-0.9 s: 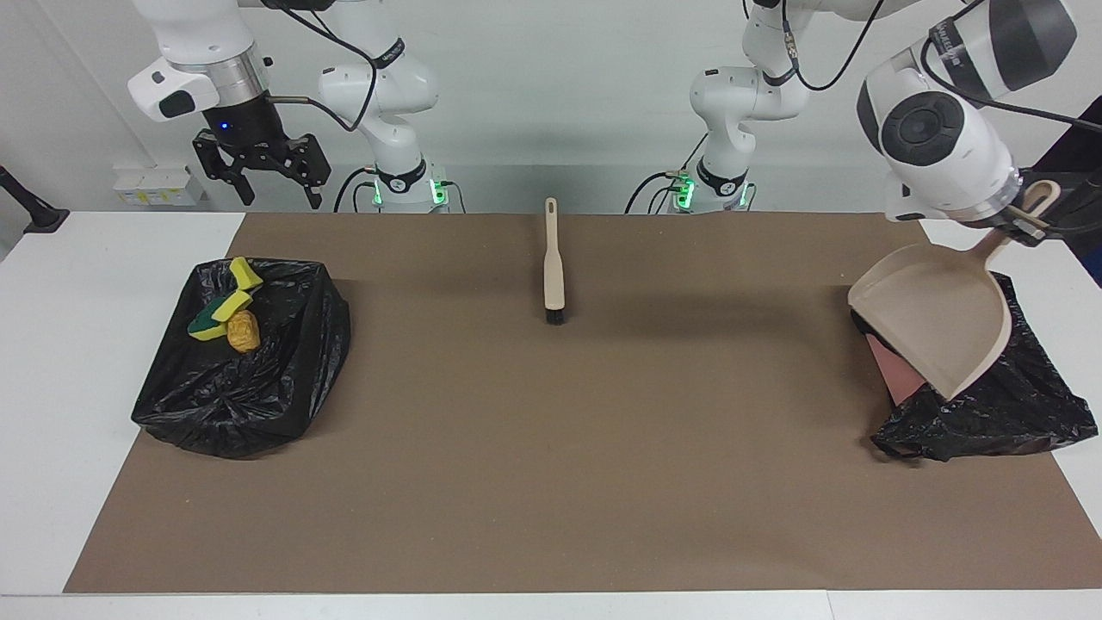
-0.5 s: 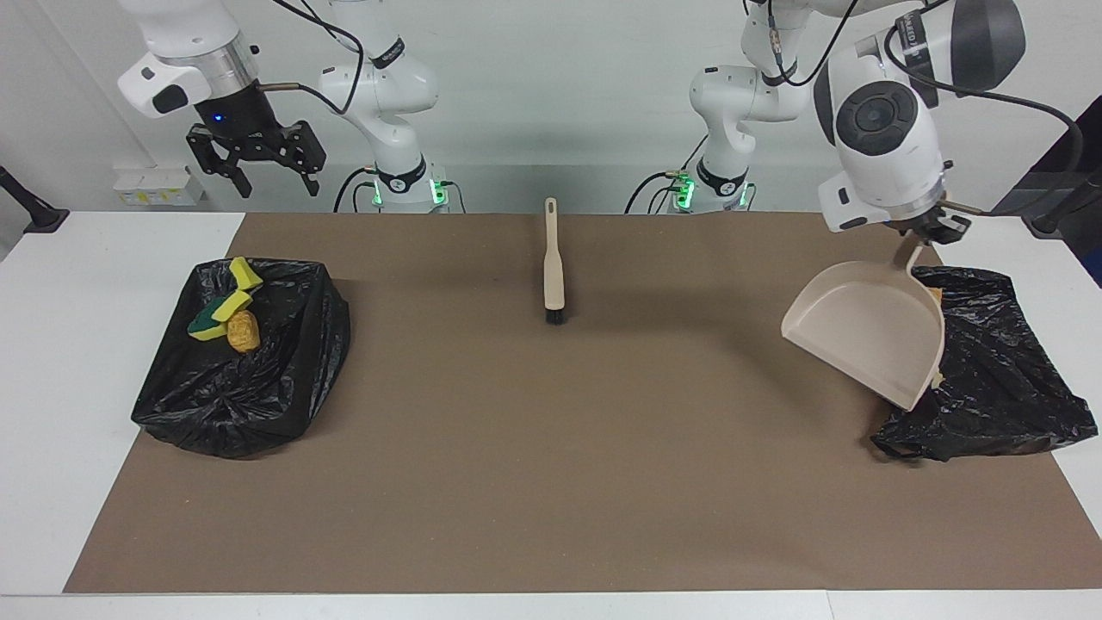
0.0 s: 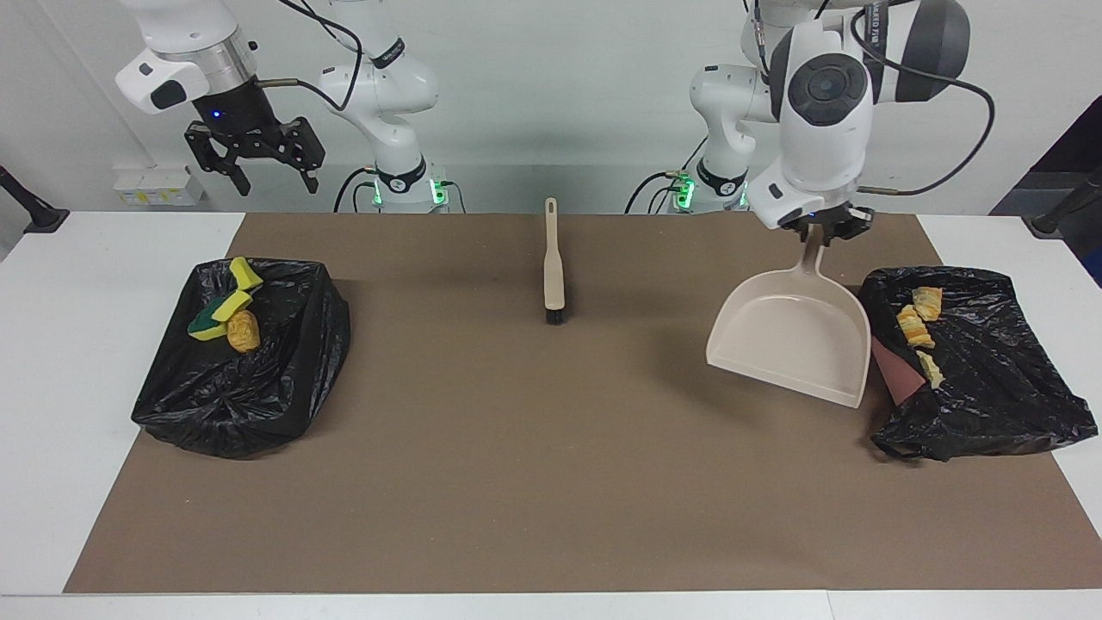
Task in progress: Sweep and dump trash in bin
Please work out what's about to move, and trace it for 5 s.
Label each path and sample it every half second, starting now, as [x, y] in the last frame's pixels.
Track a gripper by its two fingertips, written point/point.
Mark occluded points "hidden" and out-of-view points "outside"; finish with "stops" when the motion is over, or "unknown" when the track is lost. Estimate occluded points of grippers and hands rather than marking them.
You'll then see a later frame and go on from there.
beige dustpan: [792, 329] [718, 342] [651, 361] [606, 391] [571, 407] [558, 412] stops
robot's left gripper: [813, 237]/[833, 241] [731, 254]/[750, 258] [658, 270]/[677, 273] [599, 312]/[616, 314] [571, 330]/[587, 332] [555, 340]/[583, 343] [607, 326]/[658, 326] [713, 316]/[767, 316] [811, 294]/[868, 298] [830, 262]/[889, 267] [840, 229]/[899, 234]

